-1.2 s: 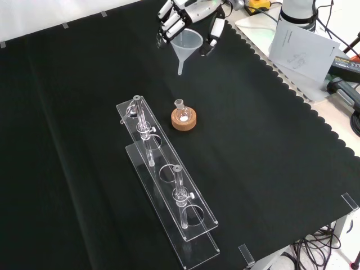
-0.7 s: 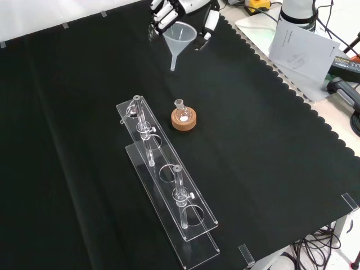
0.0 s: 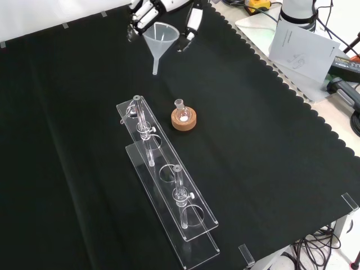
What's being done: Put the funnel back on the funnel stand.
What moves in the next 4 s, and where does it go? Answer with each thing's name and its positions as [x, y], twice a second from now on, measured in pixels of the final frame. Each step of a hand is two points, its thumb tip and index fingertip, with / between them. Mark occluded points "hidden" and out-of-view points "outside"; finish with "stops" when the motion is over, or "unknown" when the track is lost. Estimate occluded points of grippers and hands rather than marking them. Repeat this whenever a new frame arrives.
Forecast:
translucent plastic funnel: [160, 40] [148, 51] [141, 64] [136, 76] [134, 87] [132, 99] [133, 103] stops
five-fingered robot hand: [179, 50]/[132, 39] [169, 60]/[119, 51] [162, 73]/[113, 66] [158, 83]/[108, 78] [157, 90]/[106, 87] [157, 97]/[105, 95] [166, 99]/[108, 97] [178, 82]/[120, 75] [186, 64]/[128, 51]

